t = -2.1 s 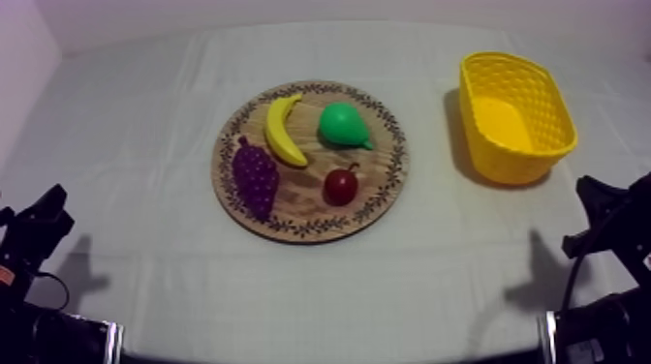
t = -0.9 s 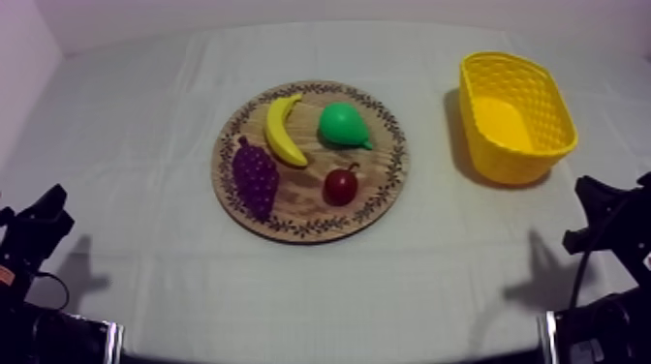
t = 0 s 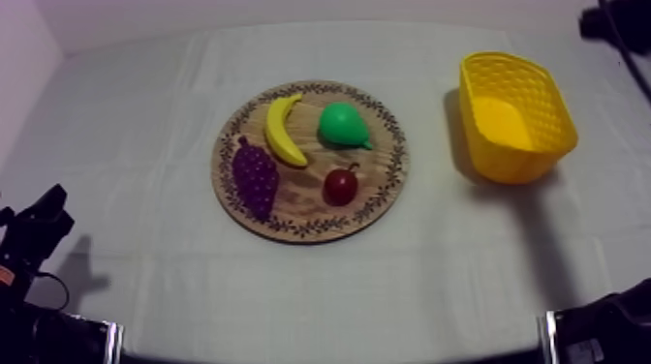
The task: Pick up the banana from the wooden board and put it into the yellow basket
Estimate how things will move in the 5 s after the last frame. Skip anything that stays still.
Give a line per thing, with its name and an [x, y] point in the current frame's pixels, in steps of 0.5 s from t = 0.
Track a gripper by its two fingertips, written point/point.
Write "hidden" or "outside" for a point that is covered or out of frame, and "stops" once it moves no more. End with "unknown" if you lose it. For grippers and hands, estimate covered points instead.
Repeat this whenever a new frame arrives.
robot's right gripper: [586, 17]/[587, 17] outside [323, 49]/[324, 49] [283, 61]/[284, 61] [273, 79]/[273, 79] [277, 93]/[279, 93] [250, 103]/[311, 88] [246, 110]/[312, 93] [251, 125]/[312, 107] [248, 141]/[304, 121] [258, 132]/[290, 121]

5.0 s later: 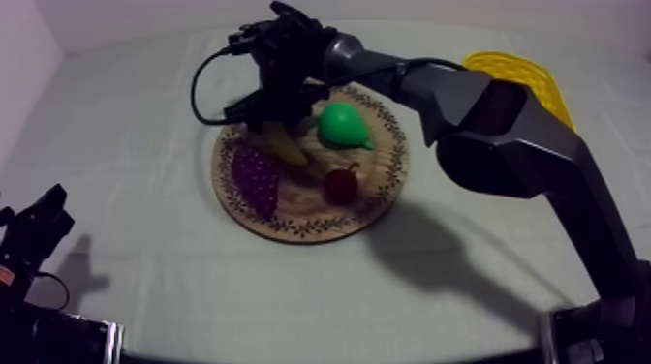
yellow toy banana: [278, 132] [277, 131] [276, 106] [339, 24] [476, 19] [505, 77] [513, 98] [511, 107] [507, 112] [501, 114] [493, 121]
robot's right gripper: [258, 132]/[290, 121] [265, 130]/[281, 124] [256, 100]/[274, 94] [321, 15]/[342, 13] [470, 2]/[488, 4] [486, 67]/[504, 70] [494, 87]/[511, 90] [494, 95]/[511, 97] [490, 103]/[507, 106] [481, 103]/[507, 106] [486, 98]/[505, 100]

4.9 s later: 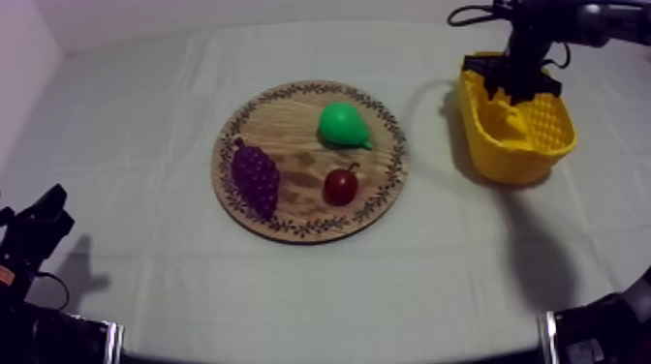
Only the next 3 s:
robot's right gripper: [482, 100]/[508, 103] [503, 82]/[509, 84] [571, 40]/[573, 41] [603, 117]/[604, 118] [596, 174]/[598, 174] [598, 184]/[599, 184] [598, 185]/[599, 184]

